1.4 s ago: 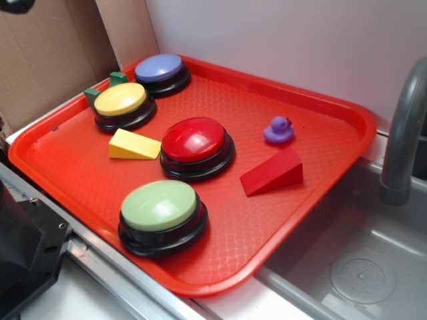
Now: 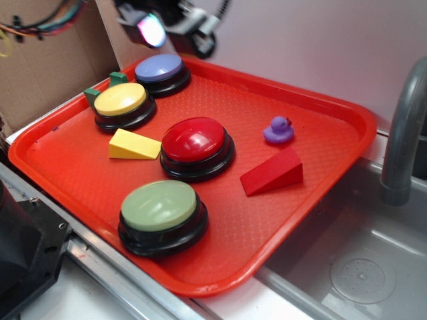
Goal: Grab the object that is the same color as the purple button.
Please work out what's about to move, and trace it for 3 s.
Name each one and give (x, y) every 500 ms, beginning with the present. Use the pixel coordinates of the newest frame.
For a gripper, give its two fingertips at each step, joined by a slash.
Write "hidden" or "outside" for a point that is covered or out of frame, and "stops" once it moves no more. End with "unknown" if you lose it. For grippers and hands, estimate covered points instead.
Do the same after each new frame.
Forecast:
purple rubber duck: (279, 131) (279, 131) (279, 131) (269, 125) (221, 91) (173, 57) (125, 23)
robot's right gripper: (169, 53)/(209, 59) (233, 109)/(273, 115) (262, 127)/(303, 137) (273, 132)/(307, 142) (258, 115)/(284, 125) (208, 51)/(232, 56) (129, 28)/(154, 33)

